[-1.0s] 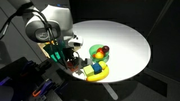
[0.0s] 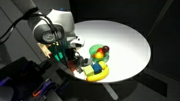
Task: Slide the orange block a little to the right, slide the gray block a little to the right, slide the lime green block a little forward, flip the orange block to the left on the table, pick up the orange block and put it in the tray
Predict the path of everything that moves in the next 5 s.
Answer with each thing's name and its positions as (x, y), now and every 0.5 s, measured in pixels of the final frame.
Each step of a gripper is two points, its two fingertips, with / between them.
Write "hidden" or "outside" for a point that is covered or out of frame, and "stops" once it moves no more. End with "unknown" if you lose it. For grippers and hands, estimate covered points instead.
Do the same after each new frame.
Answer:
orange block: (72, 66) (72, 64) (70, 61) (67, 56) (64, 51) (61, 47) (63, 47) (65, 48) stops
gripper: (76, 68)/(70, 61) (75, 67)/(71, 63) (72, 63)/(69, 60) (69, 58)/(66, 56) (66, 51)/(63, 48) (63, 47)/(60, 45) (65, 45)/(60, 42) (65, 45)/(59, 41) (65, 48)/(59, 43) (59, 50)/(54, 45) (50, 50)/(46, 45)

